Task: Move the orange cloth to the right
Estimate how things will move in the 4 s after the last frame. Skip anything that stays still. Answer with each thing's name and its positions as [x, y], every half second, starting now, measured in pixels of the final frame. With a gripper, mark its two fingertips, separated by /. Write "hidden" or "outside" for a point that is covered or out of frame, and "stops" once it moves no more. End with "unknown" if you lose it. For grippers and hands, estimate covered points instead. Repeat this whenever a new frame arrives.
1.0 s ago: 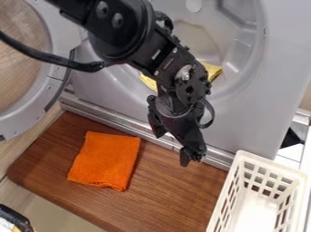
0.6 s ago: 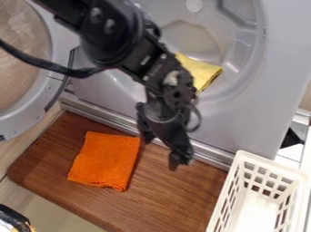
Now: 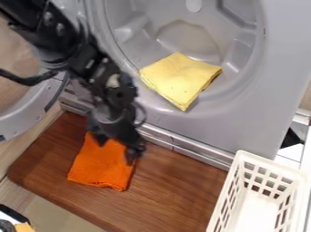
orange cloth: [105, 160] [107, 161] [115, 163] [124, 165] [132, 168] [149, 171] [165, 174] [172, 176] [172, 176]
black robot gripper: [101, 145]/[129, 164] [84, 162]/[113, 174] [96, 168]/[124, 181] [107, 174]/[135, 188] [118, 180]/[146, 195] [139, 183]/[167, 201] [160, 186]/[188, 208] [174, 182]/[202, 206] [177, 161]/[205, 187]

